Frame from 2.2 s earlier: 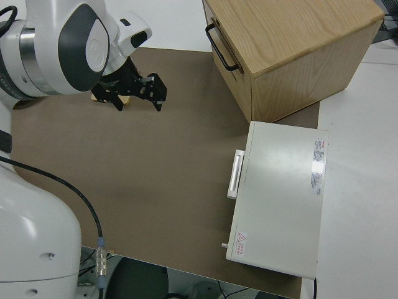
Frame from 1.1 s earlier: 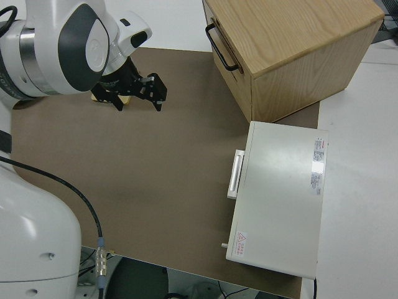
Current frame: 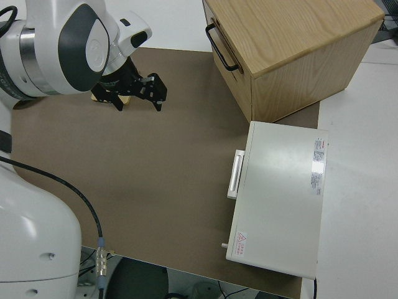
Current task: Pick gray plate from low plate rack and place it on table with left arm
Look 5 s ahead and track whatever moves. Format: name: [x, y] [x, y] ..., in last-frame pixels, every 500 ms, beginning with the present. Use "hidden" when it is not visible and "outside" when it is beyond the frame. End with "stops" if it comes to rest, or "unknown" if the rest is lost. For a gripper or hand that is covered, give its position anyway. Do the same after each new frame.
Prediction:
gray plate: hidden hidden hidden hidden hidden [4, 153] [10, 154] [18, 156] [23, 159] [28, 162] [31, 164]

